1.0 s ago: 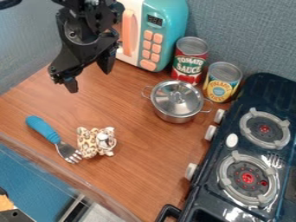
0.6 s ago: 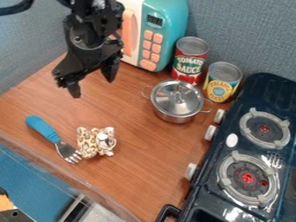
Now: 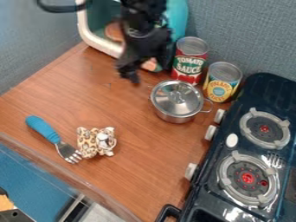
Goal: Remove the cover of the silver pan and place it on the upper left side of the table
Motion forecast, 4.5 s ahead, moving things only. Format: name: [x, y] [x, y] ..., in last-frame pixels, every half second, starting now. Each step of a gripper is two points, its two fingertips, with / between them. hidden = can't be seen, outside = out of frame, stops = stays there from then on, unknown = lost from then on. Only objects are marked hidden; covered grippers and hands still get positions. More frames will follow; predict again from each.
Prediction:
round silver pan lid: [177, 98] [177, 98] [177, 98] [178, 98] [172, 94] [151, 83] [109, 66] [82, 68] [85, 71] [83, 72]
black robot gripper: [136, 83]/[166, 70] [167, 95]/[189, 78] [172, 104]/[190, 88] [173, 101]/[185, 92] [171, 94]/[175, 90] [149, 83]/[154, 79] [106, 66]/[111, 62] [80, 68]/[85, 65] [83, 72]/[87, 68] [82, 74]/[86, 70]

